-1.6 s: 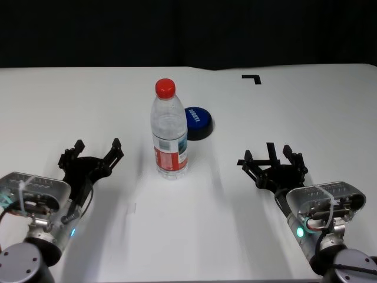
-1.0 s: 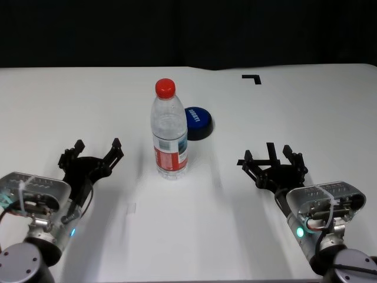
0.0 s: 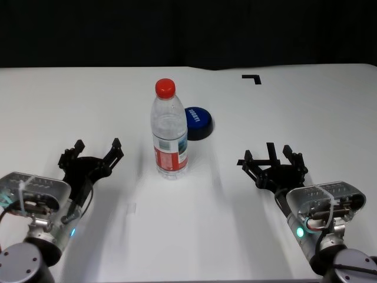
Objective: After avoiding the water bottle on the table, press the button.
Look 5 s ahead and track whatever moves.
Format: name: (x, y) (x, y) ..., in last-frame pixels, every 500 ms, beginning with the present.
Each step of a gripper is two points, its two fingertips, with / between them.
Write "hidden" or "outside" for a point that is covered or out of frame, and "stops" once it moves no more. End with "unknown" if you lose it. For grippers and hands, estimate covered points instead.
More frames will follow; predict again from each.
robot's left gripper: (67, 135)/(106, 140) (68, 134)/(106, 139) (65, 131)/(103, 137) (61, 130)/(101, 138) (63, 132)/(103, 142) (68, 136)/(108, 148) (80, 138)/(119, 152) (92, 135)/(130, 152) (101, 131)/(137, 149) (109, 127)/(144, 146) (117, 123)/(151, 142)

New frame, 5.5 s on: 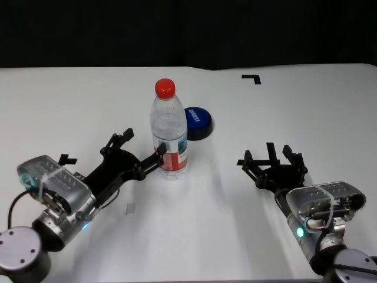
robot's left gripper: (122, 120)/(155, 140) (124, 119)/(157, 139) (124, 119)/(157, 139) (117, 120)/(150, 139) (101, 121)/(137, 139) (81, 121)/(119, 137) (53, 122)/(95, 135) (33, 128)/(77, 138) (30, 136)/(75, 145) (33, 141)/(77, 150) (37, 136)/(80, 146)

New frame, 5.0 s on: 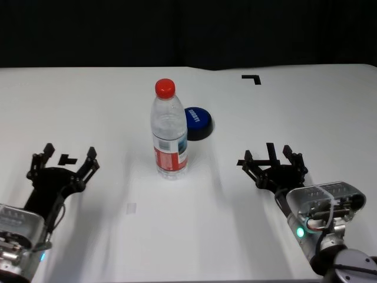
robot's left gripper: (37, 136)/(80, 146) (40, 126)/(82, 138) (46, 115)/(87, 128) (53, 107)/(92, 121) (58, 103)/(96, 117) (65, 99)/(102, 114) (72, 94)/(108, 110) (80, 88)/(114, 105) (88, 84)/(121, 101) (96, 82)/(129, 99) (103, 80)/(135, 98)

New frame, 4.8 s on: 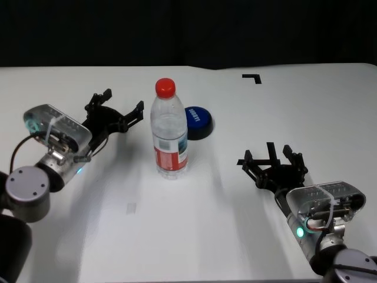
robot's left gripper: (100, 81)/(132, 98) (107, 78)/(138, 97) (113, 77)/(144, 95) (119, 76)/(149, 95) (123, 75)/(153, 94) (126, 76)/(155, 95) (122, 76)/(152, 95) (107, 77)/(139, 95) (90, 82)/(123, 99) (73, 89)/(109, 104) (59, 97)/(97, 111)

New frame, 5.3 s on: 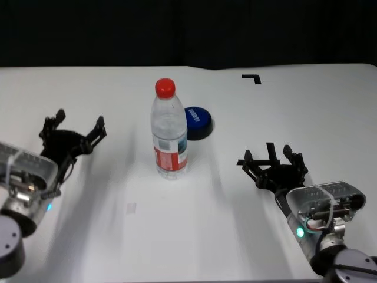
robot's left gripper: (51, 104)/(91, 116) (43, 114)/(84, 126) (42, 124)/(84, 135) (47, 129)/(90, 140) stops
robot's right gripper: (248, 146)/(285, 142) (248, 146)/(285, 142) (248, 146)/(285, 142) (248, 146)/(285, 142) (248, 146)/(285, 142) (248, 146)/(285, 142) (248, 144)/(285, 140) (246, 136)/(283, 131) (247, 123)/(284, 118) (245, 112)/(282, 106) (241, 103)/(277, 97)

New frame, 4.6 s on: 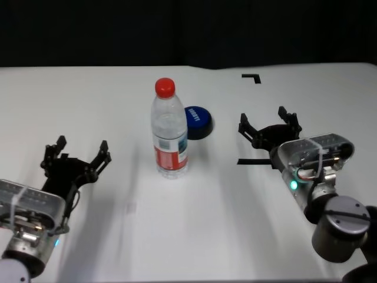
robot's right gripper: (244, 110)/(281, 104) (240, 102)/(276, 95) (233, 97)/(267, 89) (223, 92)/(257, 84) (216, 91)/(249, 82) (208, 92)/(240, 82) (203, 92)/(234, 82) (199, 92)/(229, 82) (196, 96)/(226, 85) (194, 101)/(224, 91) (194, 107)/(224, 96)

